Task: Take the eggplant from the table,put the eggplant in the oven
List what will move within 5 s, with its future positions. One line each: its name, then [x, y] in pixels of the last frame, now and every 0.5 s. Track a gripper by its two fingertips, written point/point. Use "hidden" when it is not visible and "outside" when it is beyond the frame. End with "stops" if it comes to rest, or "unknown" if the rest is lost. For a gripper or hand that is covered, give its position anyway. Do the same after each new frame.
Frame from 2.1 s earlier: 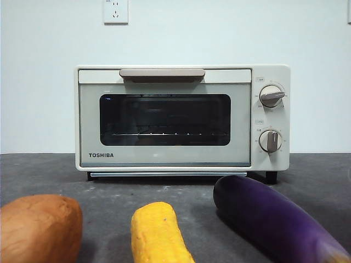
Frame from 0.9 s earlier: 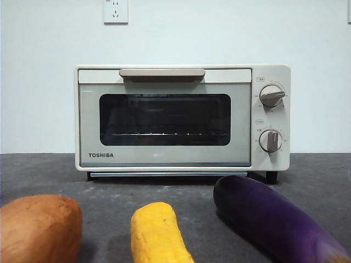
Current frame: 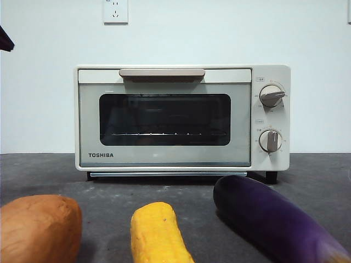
purple eggplant: [284, 224] [284, 224] [283, 224] [283, 225] [303, 153] [327, 43] [339, 10] [338, 4] [286, 26] [206, 62] [166, 117]
oven door with glass window: [165, 117] [165, 117] [165, 117] [165, 117] [165, 117] [165, 117] [165, 118] [163, 128] [161, 158] [160, 176] [160, 176]
left black gripper: [10, 51]/[14, 46] [26, 54]/[30, 50] [27, 56]/[30, 52] [27, 56]/[30, 52] [71, 57]/[74, 53] [138, 57]/[141, 54] [153, 69]/[158, 66] [138, 96]/[144, 93] outside outside outside
right black gripper: outside outside [269, 171]/[324, 177] [246, 247]/[295, 225] outside outside outside outside outside [191, 71]/[209, 58] [157, 128]/[165, 114]

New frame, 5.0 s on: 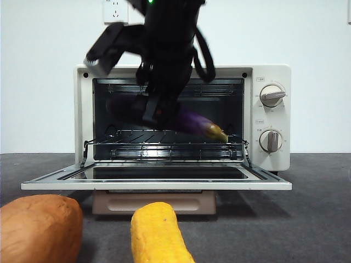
purple eggplant: [166, 117] [171, 125] [171, 125] [171, 125] [171, 125] [171, 125] [171, 125] [171, 125] [172, 125] [173, 125] [173, 121]
oven door with glass window: [160, 176] [160, 176] [160, 176] [160, 176] [160, 176] [160, 176] [160, 176] [161, 176] [162, 176] [162, 175] [163, 163]
left black gripper: outside outside outside outside [10, 103]/[16, 99] [26, 150]/[32, 145] [42, 189]/[47, 184] [49, 194]/[54, 190] [51, 192]/[56, 188] [50, 191]/[56, 187] [56, 179]/[60, 175]
right black gripper: [157, 127]/[165, 113] [155, 136]/[164, 122] [146, 129]/[155, 114] [152, 78]/[157, 73] outside outside outside outside outside outside outside

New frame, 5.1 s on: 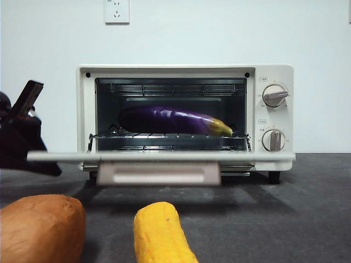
oven door with glass window: [163, 160] [167, 118] stops
left black gripper: [57, 176]/[61, 172] [84, 123]/[87, 119] [88, 86]/[91, 83] [76, 34]/[80, 31] [55, 18]/[59, 13] [37, 36]/[40, 30] outside outside outside outside outside

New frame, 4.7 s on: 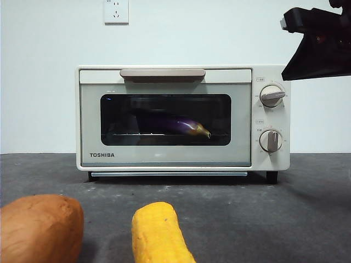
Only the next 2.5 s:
right black gripper: [284, 81]/[282, 75] [284, 80]/[283, 73] [318, 56]/[315, 51] outside outside outside

